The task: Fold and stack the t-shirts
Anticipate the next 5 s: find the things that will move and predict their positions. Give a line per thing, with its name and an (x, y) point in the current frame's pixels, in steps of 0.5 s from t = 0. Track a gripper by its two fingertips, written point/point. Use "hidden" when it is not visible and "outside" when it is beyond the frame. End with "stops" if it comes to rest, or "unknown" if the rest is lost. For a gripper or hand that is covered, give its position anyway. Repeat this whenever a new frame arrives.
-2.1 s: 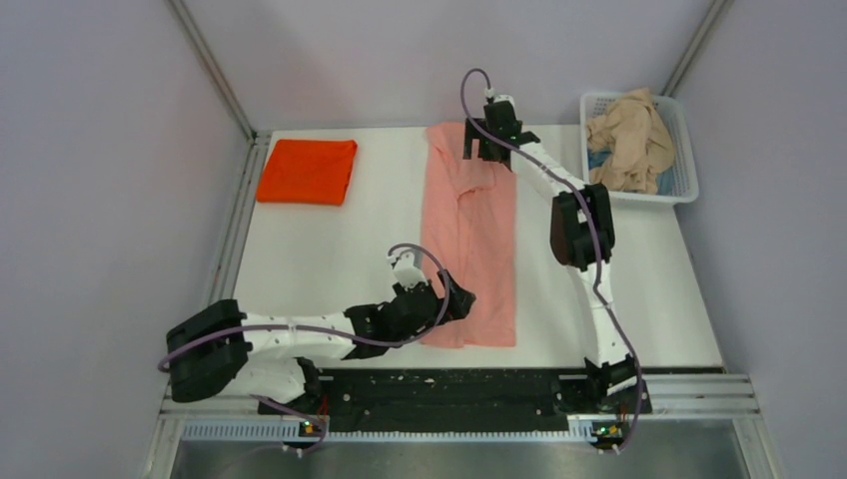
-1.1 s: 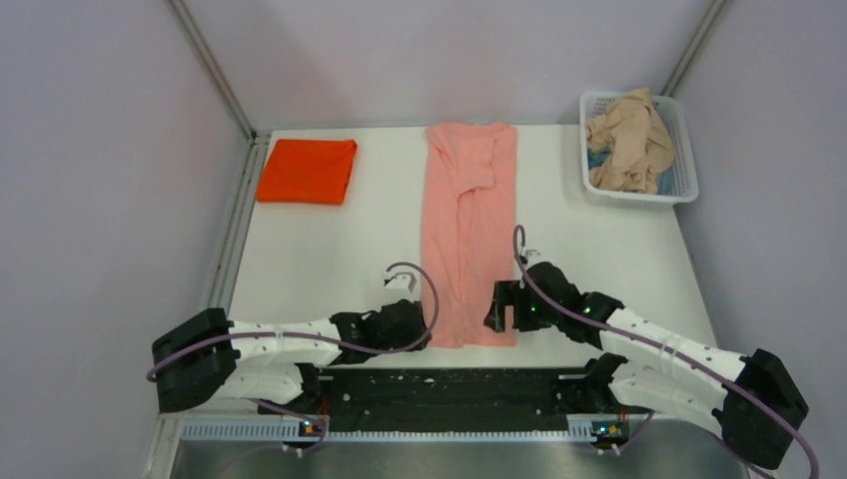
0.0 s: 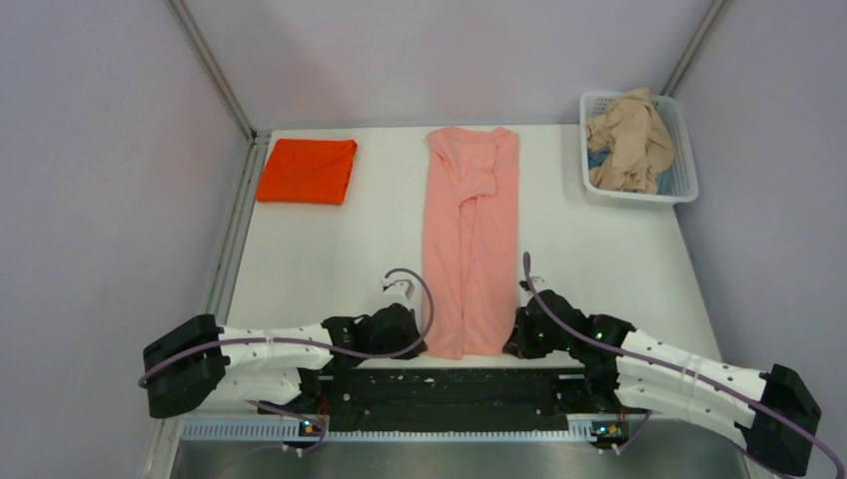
pink t-shirt: (471, 242) (471, 222) (471, 205) (471, 200) (471, 197) (471, 197) (471, 197) (471, 197) (471, 197) (471, 206) (466, 251)
robot's left gripper: (425, 346)/(425, 346) (432, 294)/(432, 294) (432, 228)/(432, 228) (431, 202)/(431, 202) (426, 204)/(438, 201) (410, 213)/(439, 206) (412, 260)/(435, 253) (427, 255)/(427, 255) (428, 256)/(428, 256) (425, 265)/(425, 265) (418, 319)/(418, 319)
robot's right gripper: (505, 348)/(506, 348) (500, 303)/(500, 303) (504, 242)/(505, 242) (506, 213)/(507, 213) (503, 209)/(507, 210) (491, 206)/(523, 213) (495, 252)/(522, 260) (500, 254)/(511, 258) (505, 262)/(516, 266) (504, 274)/(505, 275) (516, 323)/(516, 324)

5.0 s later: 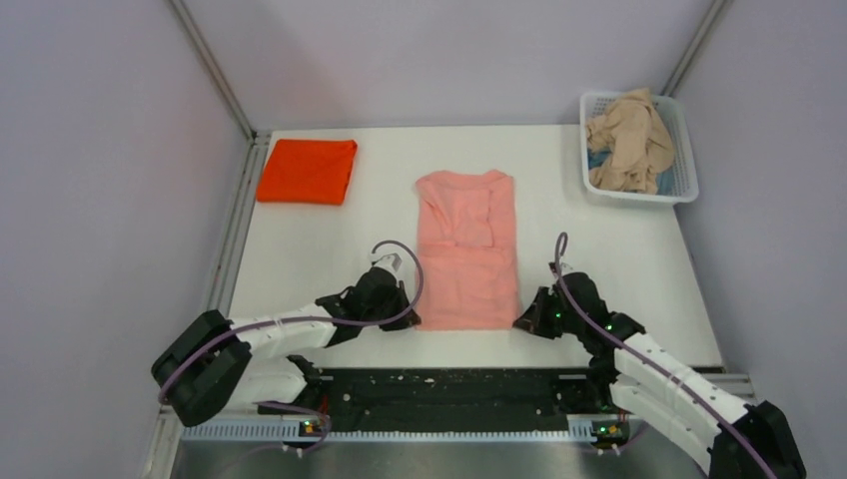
pink t-shirt: (466, 251) (464, 235) (462, 215) (463, 212) (461, 209) (461, 207) (461, 206) (464, 208) (467, 211) (412, 203) (364, 181)
robot's left gripper: (418, 319)/(418, 319) (421, 277)/(421, 277) (407, 217)/(407, 217) (415, 179)/(415, 179) (418, 173)/(418, 173) (390, 163)/(420, 152) (404, 196)/(432, 188) (415, 196)/(431, 192) (436, 201)/(437, 200) (385, 192)/(386, 192) (329, 144)/(329, 144)
robot's right gripper: (516, 323)/(516, 324) (520, 281)/(520, 281) (519, 218)/(520, 218) (521, 186)/(522, 186) (515, 181)/(516, 181) (512, 155)/(537, 165) (513, 195)/(541, 206) (549, 192)/(583, 205) (560, 202)/(596, 215) (574, 202)/(612, 218) (573, 208)/(611, 224)

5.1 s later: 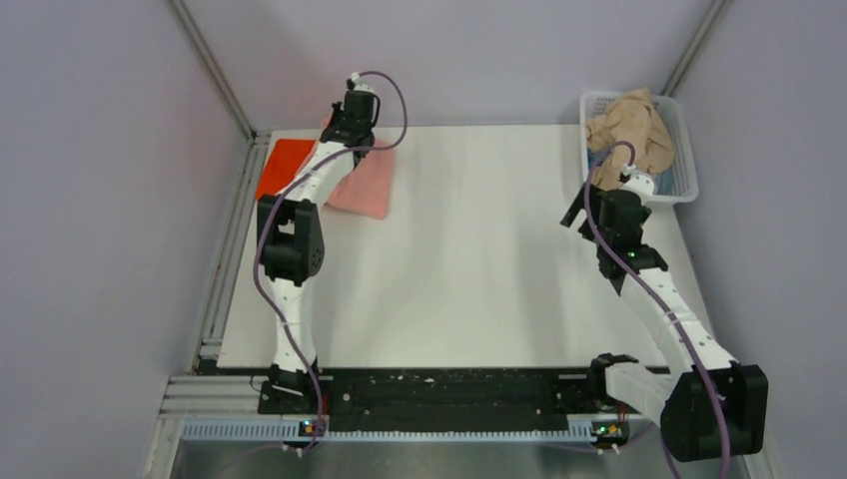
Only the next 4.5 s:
pink t-shirt: (352, 173) (328, 149) (320, 140) (316, 142) (320, 153) (310, 156) stops
robot's left gripper: (326, 136)/(326, 136) (315, 110)/(315, 110) (309, 97)/(309, 97) (300, 103)/(301, 104) (298, 126)/(298, 126) (277, 131)/(277, 131) (249, 142)/(278, 139) (296, 148)/(329, 137) (339, 159)/(373, 147) (345, 253)/(380, 246)
robot's right gripper: (572, 209)/(610, 225) (572, 211)/(609, 227) (572, 211)/(610, 227) (572, 212)/(609, 228) (571, 214)/(608, 230) (569, 217)/(607, 232) (569, 217)/(606, 232) (567, 216)/(604, 231) (563, 221)/(600, 235) (561, 232)/(597, 245)

